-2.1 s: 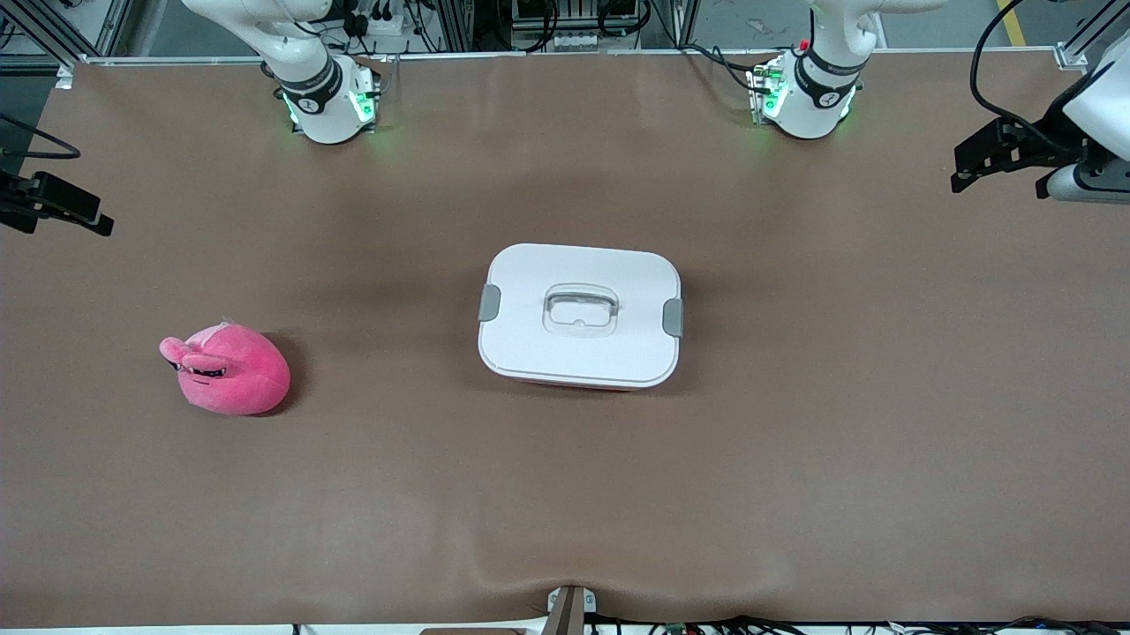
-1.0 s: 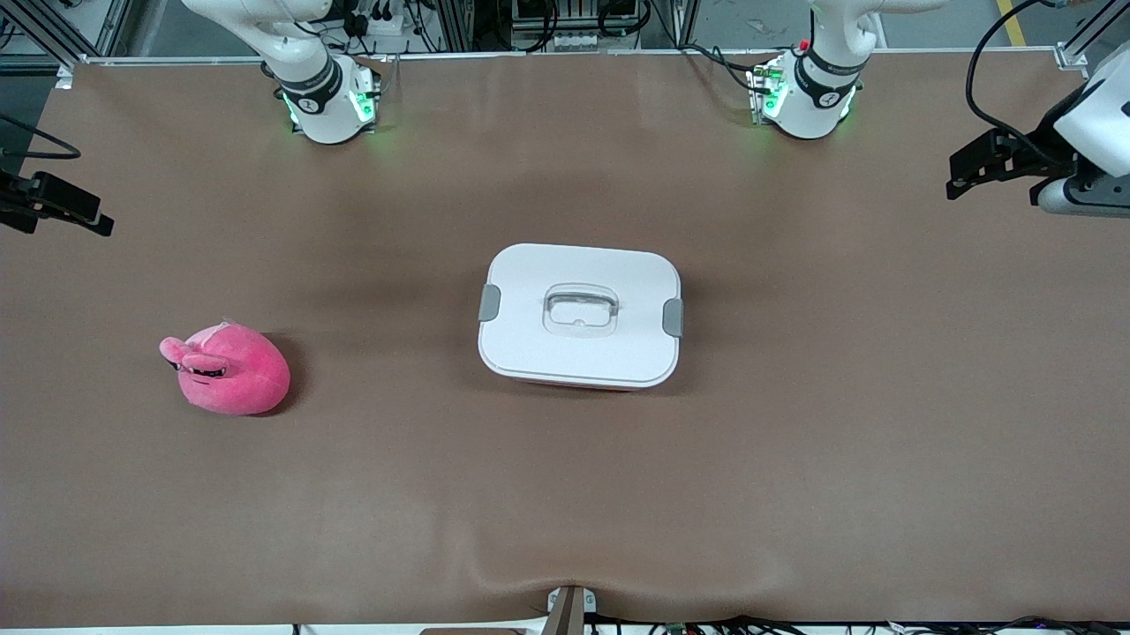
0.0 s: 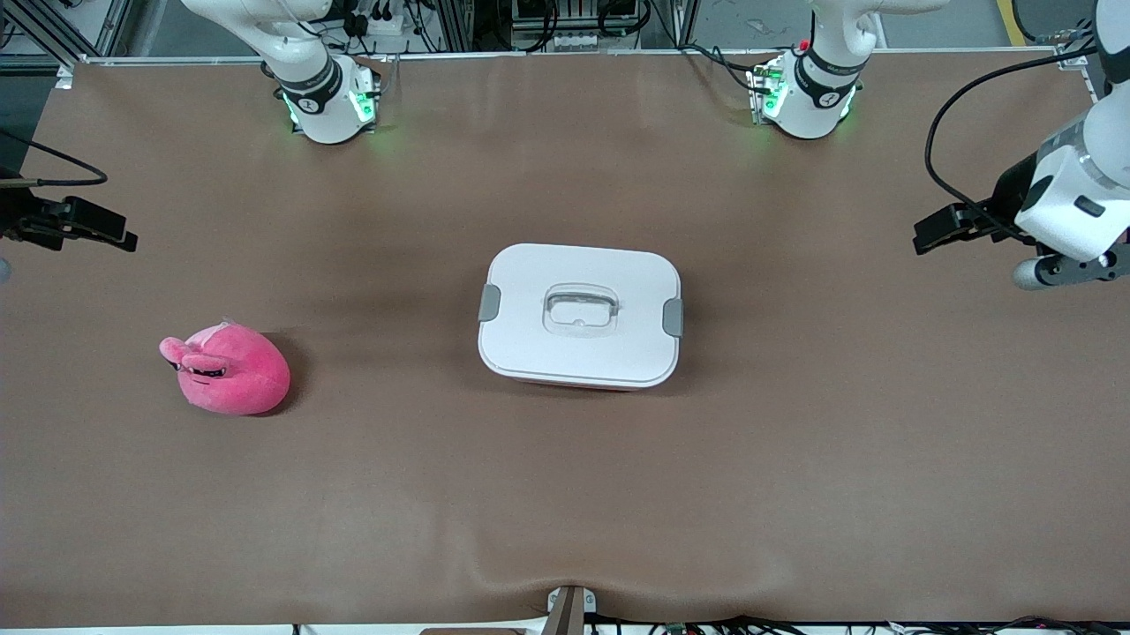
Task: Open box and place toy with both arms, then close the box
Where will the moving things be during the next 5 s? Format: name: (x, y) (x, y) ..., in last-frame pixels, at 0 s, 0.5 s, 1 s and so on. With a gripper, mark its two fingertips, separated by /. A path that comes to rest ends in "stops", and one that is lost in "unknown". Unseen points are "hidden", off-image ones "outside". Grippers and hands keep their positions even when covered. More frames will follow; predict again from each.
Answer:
robot's left gripper: (919, 249)/(988, 237) (876, 278)/(938, 253) (789, 294)/(835, 253) (712, 299)/(746, 249) (655, 300)/(679, 247) (625, 304)/(639, 250) (589, 303)/(595, 252) (578, 308)/(580, 259) (582, 311)/(583, 270) (584, 319)/(585, 280) (580, 322)/(581, 290)
robot's right gripper: (64, 243)/(133, 244) (96, 218)/(160, 219) (120, 234)/(182, 228) (134, 280)/(191, 251) (152, 320)/(192, 268) (158, 347)/(184, 289) (161, 370)/(178, 313) (179, 384)/(192, 330) (201, 382)/(211, 330) (204, 383)/(213, 332) (216, 376)/(221, 347)

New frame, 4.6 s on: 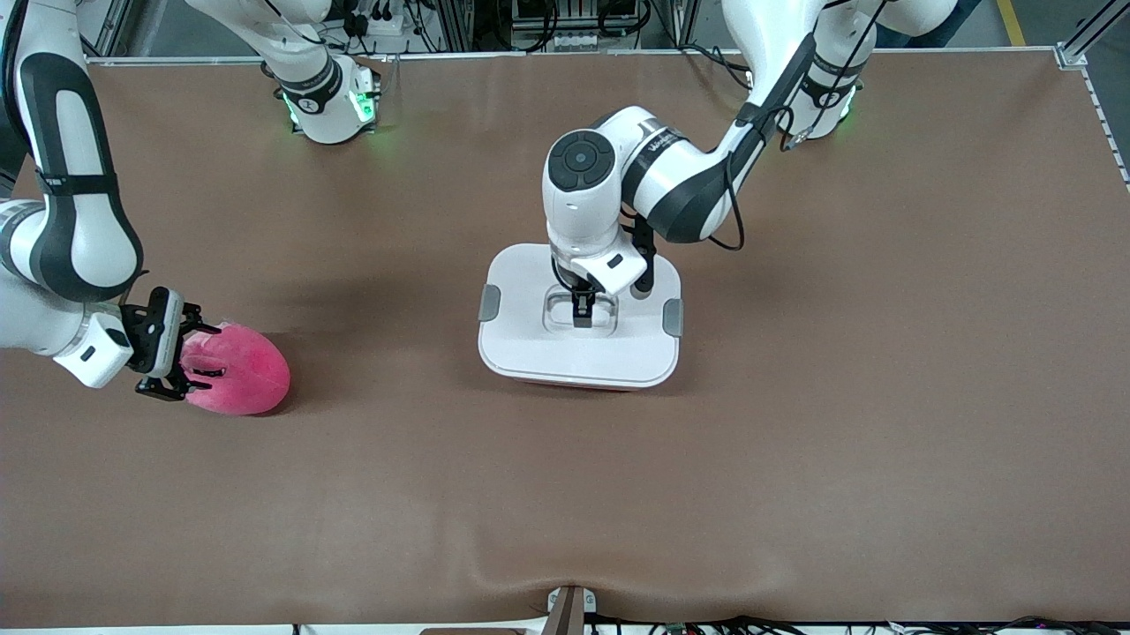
pink plush toy: (230, 369) (226, 377) (223, 385) (220, 392) (217, 393) (216, 378) (217, 360) (231, 345) (245, 331) (261, 319) (305, 312)
white box lid with handle: (581, 314) (581, 314) (581, 314) (581, 314) (581, 314) (581, 316) (581, 317) (580, 315) (578, 313) (580, 311) (612, 323)
robot's left gripper: (583, 320)/(584, 281) (580, 321)/(581, 292) (581, 318)/(581, 297) (581, 315)/(582, 300) (581, 312)/(582, 302) (581, 309)/(582, 306) (581, 309)/(581, 305) (581, 309)/(581, 305) (580, 309)/(580, 305) (581, 303)/(581, 299) (612, 316)/(612, 312)
robot's right gripper: (206, 384)/(215, 333) (216, 373)/(220, 350) (212, 369)/(213, 362) (198, 382)/(199, 376) (193, 384)/(194, 377) (192, 372)/(194, 366) (194, 351)/(198, 345) (212, 334)/(216, 329) (227, 325)/(232, 321) (229, 322)/(234, 318) (273, 318)/(278, 316)

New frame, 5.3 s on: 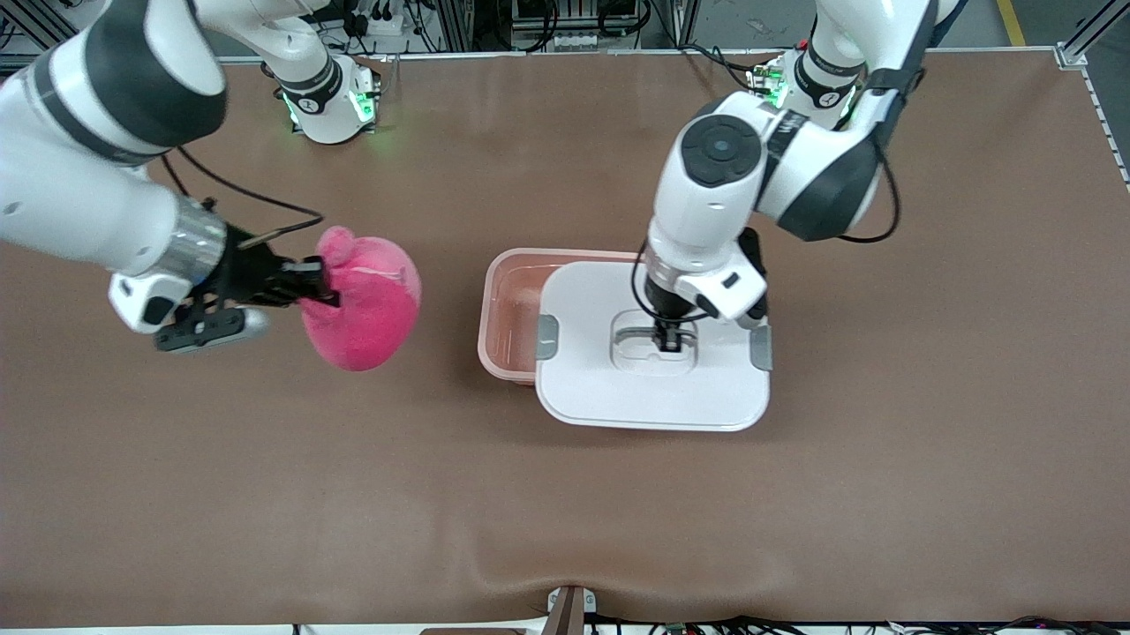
pink plush toy: (360, 300) (475, 291) (514, 304) (547, 316) (542, 317) (543, 320) (553, 324) (568, 325) (574, 325) (565, 324) (564, 323)
white box lid with handle: (653, 346) (726, 365) (770, 375) (808, 382) (812, 380) (816, 377) stops
robot's left gripper: (661, 340)/(660, 336) (731, 358)/(731, 353) (786, 371)/(786, 366) (819, 379)/(818, 374) (833, 380)/(832, 375) (827, 376)/(827, 372) stops
robot's right gripper: (337, 300)/(344, 299) (464, 291)/(470, 290) (520, 299)/(527, 298) (533, 315)/(540, 314) (530, 320)/(537, 319) (533, 331)/(539, 330) (547, 334)/(553, 333) (584, 339)/(590, 339) (609, 337)/(618, 336) (590, 341)/(632, 336) (583, 351)/(633, 346)

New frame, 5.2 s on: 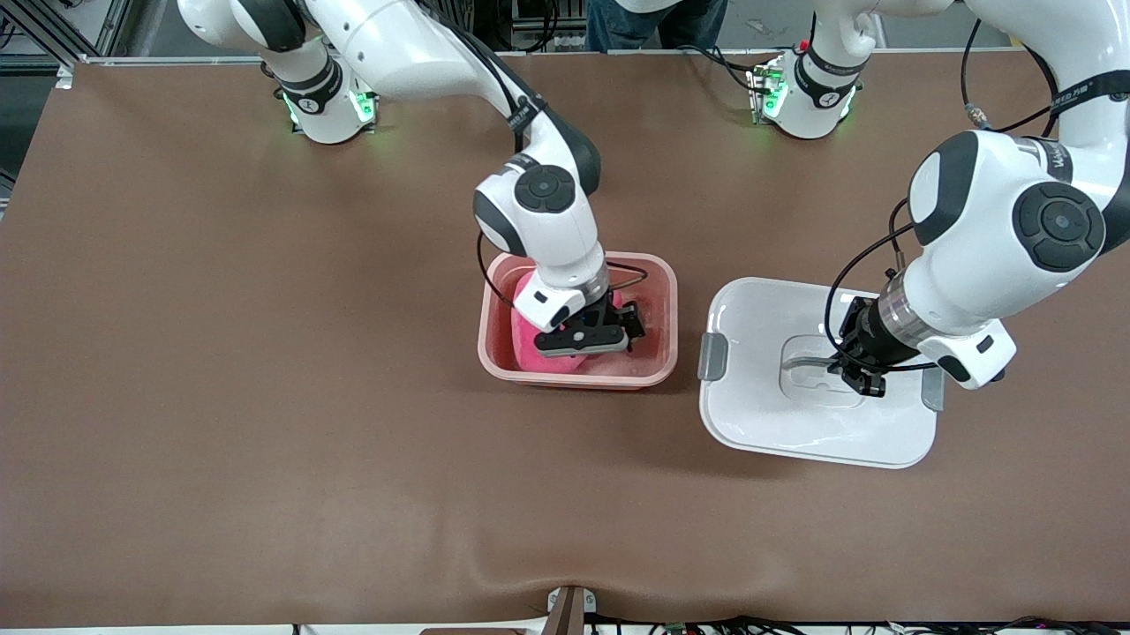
white box lid with handle: (821, 372) (819, 370) (763, 357) (707, 343) (646, 328) (601, 322) (579, 318) stops
robot's left gripper: (834, 371)/(834, 366) (833, 369)/(833, 365) (787, 357)/(787, 352) (726, 339)/(726, 335) (645, 320)/(645, 316) (605, 312)/(604, 308) (585, 309)/(585, 306) stops
robot's right gripper: (575, 354)/(627, 349) (477, 361)/(536, 360) (362, 347)/(424, 347) (256, 315)/(319, 312) (146, 273)/(208, 268) (84, 221)/(148, 214) (55, 203)/(122, 195) (54, 202)/(120, 195) (56, 203)/(124, 196) (33, 205)/(105, 199) (29, 204)/(102, 199)

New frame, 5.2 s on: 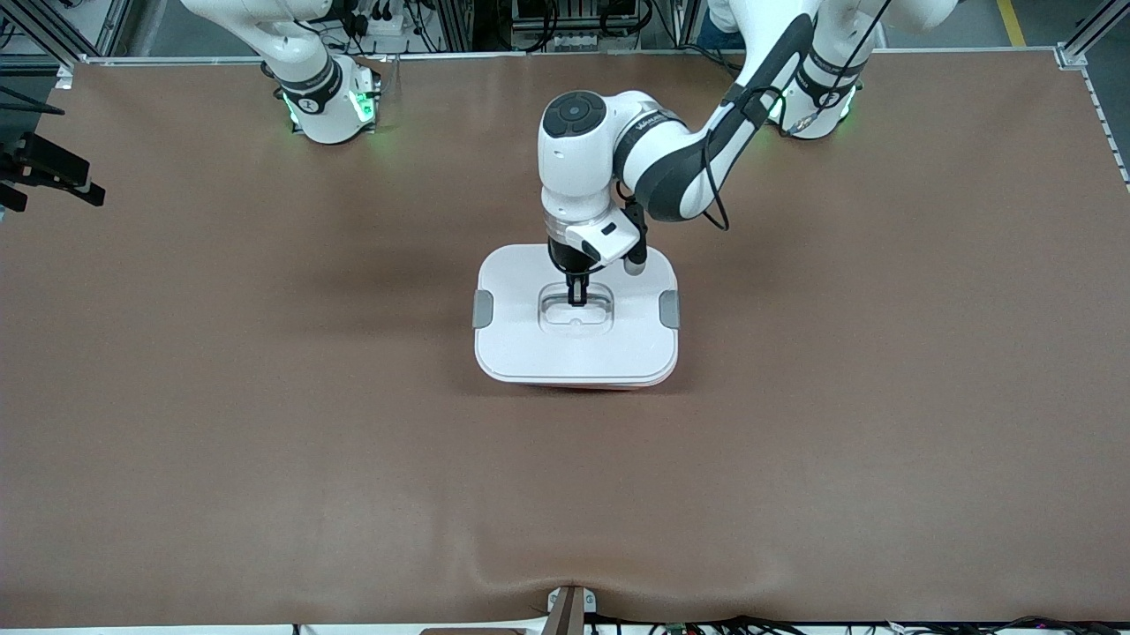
robot's left gripper: (577, 304)/(577, 301) (580, 305)/(580, 302) (579, 305)/(579, 302) (577, 305)/(577, 302) (580, 305)/(580, 301) (584, 302)/(584, 299) (584, 304)/(584, 299) (579, 315)/(581, 281) (594, 318)/(600, 274) (649, 346)/(656, 299) (724, 373)/(741, 322)

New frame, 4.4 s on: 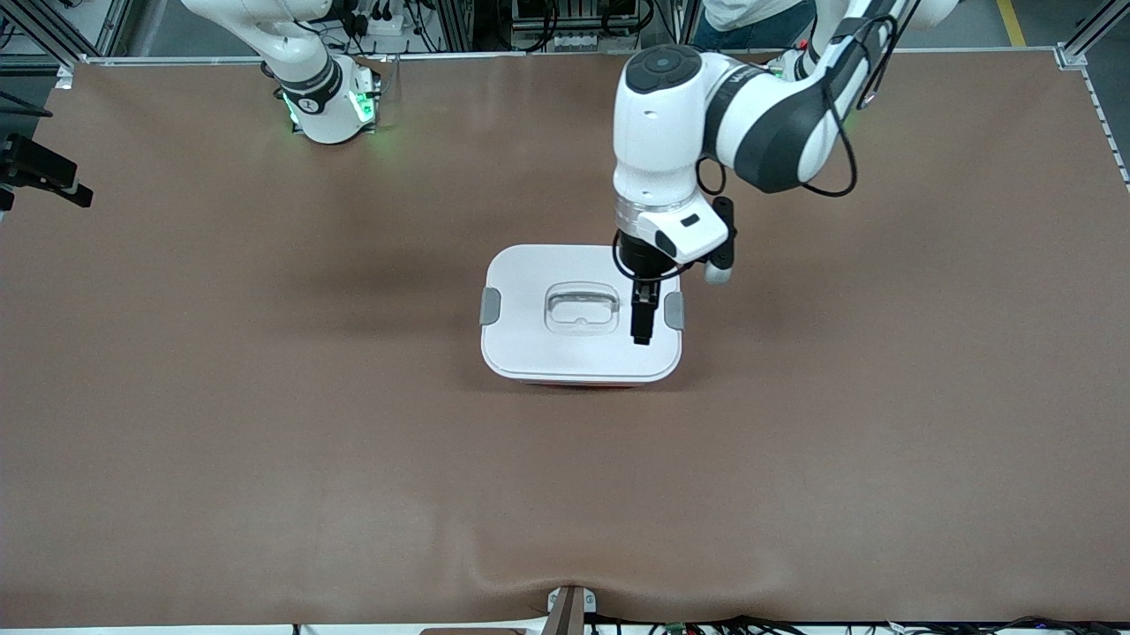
robot's left gripper: (641, 343)/(647, 296) (713, 370)/(729, 320) (777, 383)/(806, 335) (853, 388)/(897, 349) (904, 365)/(959, 336) (916, 289)/(986, 270) (962, 225)/(1046, 220) (1004, 213)/(1091, 221) (986, 222)/(1064, 226) stops

